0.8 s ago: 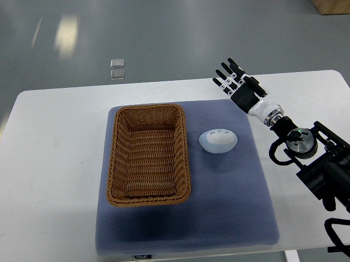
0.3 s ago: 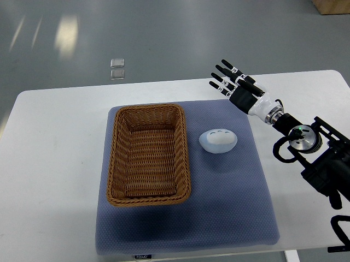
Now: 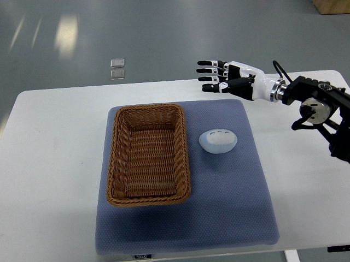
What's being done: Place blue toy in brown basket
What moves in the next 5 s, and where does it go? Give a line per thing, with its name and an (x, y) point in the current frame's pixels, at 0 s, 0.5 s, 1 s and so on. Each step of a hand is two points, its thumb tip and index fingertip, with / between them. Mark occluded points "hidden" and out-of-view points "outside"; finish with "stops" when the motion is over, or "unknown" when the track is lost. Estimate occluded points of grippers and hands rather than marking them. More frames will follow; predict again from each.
pale blue plush toy: (218, 141) (218, 141) (218, 141) (218, 141) (219, 140) (208, 110) (152, 124) (143, 144) (149, 149) (153, 150) (155, 150)
black and white robot hand: (220, 87)/(198, 63) (226, 116)/(204, 90) (228, 136)/(206, 110) (226, 150)/(206, 124) (224, 151)/(211, 129) (211, 118)/(205, 94) (158, 132)/(148, 109) (146, 151)/(138, 130) (154, 159)/(137, 133) (155, 118)/(141, 87) (205, 68)/(193, 40)

